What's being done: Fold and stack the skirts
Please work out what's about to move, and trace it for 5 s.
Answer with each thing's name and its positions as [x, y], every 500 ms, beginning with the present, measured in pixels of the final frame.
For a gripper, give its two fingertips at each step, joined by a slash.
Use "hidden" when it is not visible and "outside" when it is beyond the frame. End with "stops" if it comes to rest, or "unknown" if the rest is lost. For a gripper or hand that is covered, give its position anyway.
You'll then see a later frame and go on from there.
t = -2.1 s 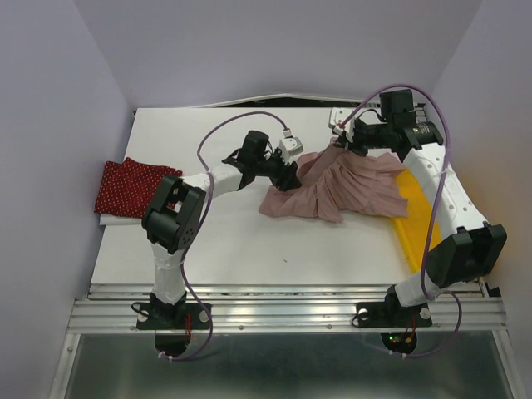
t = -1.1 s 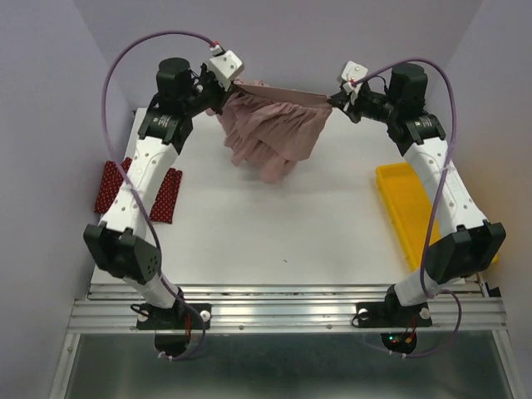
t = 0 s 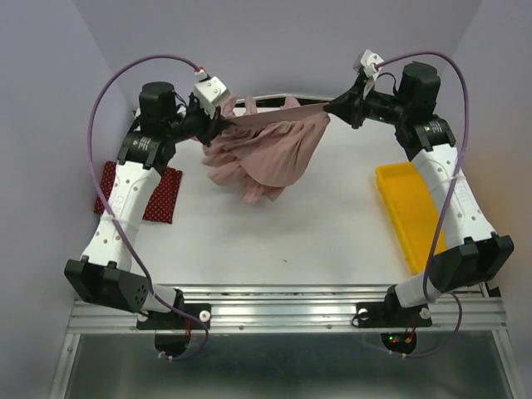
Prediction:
pink ruffled skirt: [266, 148] [263, 187] [272, 178] [274, 87] [270, 150] [270, 165] [277, 188] [278, 195] [276, 196] [284, 206] [290, 218]
robot's left gripper: [228, 121]/[228, 121] [225, 149]/[225, 149] [238, 145]/[238, 145] [228, 73]/[228, 73] [232, 183]/[232, 183] [233, 188]/[233, 188] [243, 219]/[243, 239] [237, 185]/[243, 196] [234, 194]/[237, 198] [253, 240]/[254, 244] [263, 207]/[267, 216]
robot's right gripper: [327, 104]/[327, 104] [332, 126]/[332, 126] [314, 127]/[314, 127] [318, 63]/[318, 63] [307, 178]/[307, 178] [312, 178]/[312, 178] [330, 243]/[324, 222] [326, 177]/[333, 164] [363, 180]/[375, 175] [338, 158]/[354, 151] [323, 189]/[336, 183]

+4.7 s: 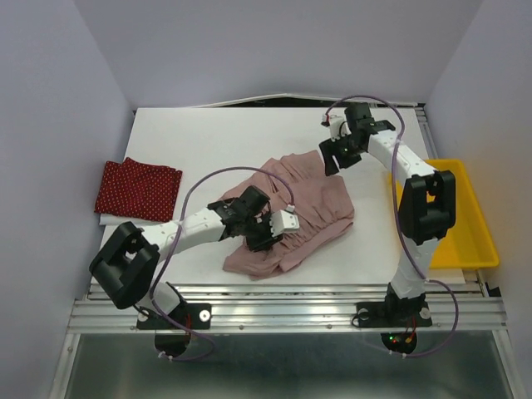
pink ruffled skirt: [290, 214] [290, 222] [289, 229] [289, 232] [289, 232] [289, 232] [285, 218] [282, 209] [281, 210] stops
robot's left gripper: [268, 240]/[269, 248] [244, 206]/[248, 214] [262, 245]/[262, 252] [284, 205]/[288, 218] [258, 156]/[265, 167] [256, 170]/[261, 178] [245, 153]/[245, 153] [235, 138]/[235, 138] [234, 205]/[234, 205] [234, 215]/[234, 215] [234, 201]/[234, 201]
robot's right gripper: [329, 174]/[342, 167] [304, 177]/[315, 169] [282, 173]/[294, 157] [325, 150]/[340, 138] [319, 175]/[329, 169] [324, 193]/[329, 189] [323, 184]/[323, 184] [324, 162]/[324, 162] [323, 206]/[323, 206] [321, 214]/[321, 214] [322, 195]/[322, 195]

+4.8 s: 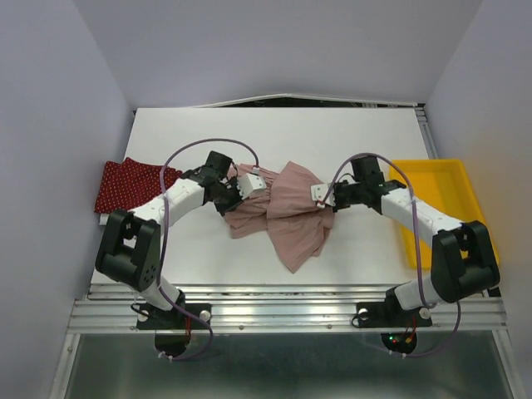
robot's left gripper: [234, 209]/[234, 209] [233, 203]/[233, 204] [249, 181]/[253, 196] [309, 210]/[309, 221] [323, 220]/[321, 230] [325, 220]/[323, 232] [326, 225]/[325, 227] [323, 232]/[323, 232] [326, 240]/[326, 240] stops
robot's right gripper: [321, 198]/[321, 198] [322, 228]/[321, 222] [327, 219]/[332, 197] [343, 219]/[353, 214] [336, 218]/[343, 218] [335, 214]/[339, 215] [336, 217]/[336, 218] [335, 218]/[335, 218] [335, 220]/[335, 220] [337, 215]/[346, 219] [335, 215]/[341, 220]

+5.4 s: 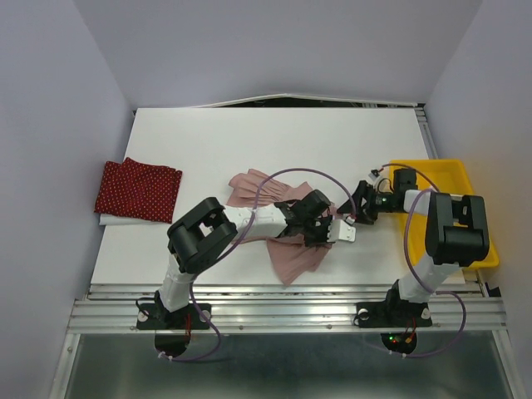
robot's left gripper: [327, 242]/[327, 242] [315, 209]/[317, 217] [279, 204]/[281, 205] [246, 170]/[253, 178] [273, 254]/[270, 273] [290, 270]/[290, 273] [304, 259]/[304, 259] [300, 210]/[300, 210] [292, 207]/[295, 217] [300, 173]/[304, 184] [300, 190]/[304, 196]
robot's right gripper: [336, 211]/[345, 218] [331, 221]/[331, 221] stops

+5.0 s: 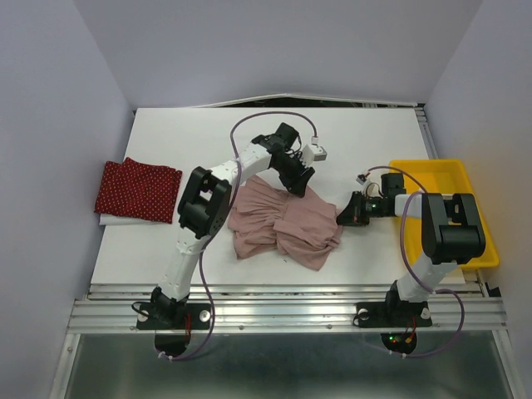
pink ruffled skirt: [284, 223] [284, 223] [286, 227] [287, 231] [288, 235] [282, 240] [274, 211] stops
robot's left gripper: [300, 190]/[304, 196] [300, 195]/[300, 195] [276, 224]/[278, 229] [286, 228]/[287, 230] [283, 215]/[285, 218] [266, 213]/[269, 217] [277, 178]/[280, 182] [260, 170]/[266, 182] [279, 230]/[279, 243] [280, 234]/[278, 246] [280, 242]/[276, 255]
robot's right gripper: [334, 222]/[334, 222] [334, 222]/[334, 222] [334, 224]/[334, 224] [336, 222]/[336, 222] [337, 219]/[337, 219] [322, 242]/[322, 242] [308, 220]/[319, 224] [304, 182]/[313, 180] [287, 158]/[296, 153] [279, 172]/[286, 168] [279, 174]/[286, 171]

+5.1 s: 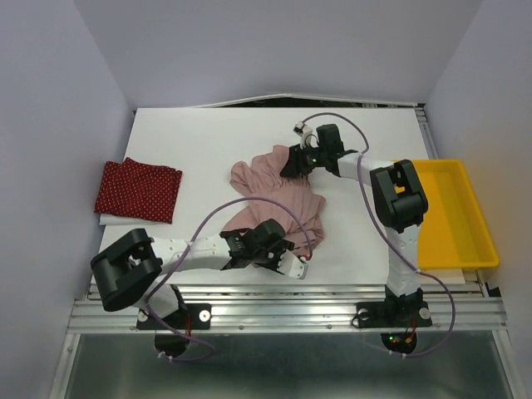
pink ruffled skirt: [275, 208] [275, 208] [279, 214] [276, 236] [276, 240] [276, 235] [272, 225] [272, 219] [272, 215] stops
robot's left gripper: [279, 244]/[275, 256] [279, 244]/[279, 245] [281, 244]/[281, 244] [269, 270]/[269, 270] [271, 268]/[271, 268] [270, 212]/[270, 212] [271, 189]/[271, 189] [267, 195]/[267, 195] [269, 195]/[269, 195] [270, 193]/[270, 193] [262, 190]/[266, 190]
robot's right gripper: [279, 174]/[286, 171] [282, 176]/[286, 173] [285, 190]/[287, 188] [279, 174]/[287, 164] [277, 192]/[280, 187] [280, 206]/[281, 203] [280, 207]/[281, 203] [282, 204]/[284, 199] [313, 150]/[324, 148] [275, 186]/[280, 191] [277, 201]/[282, 205]

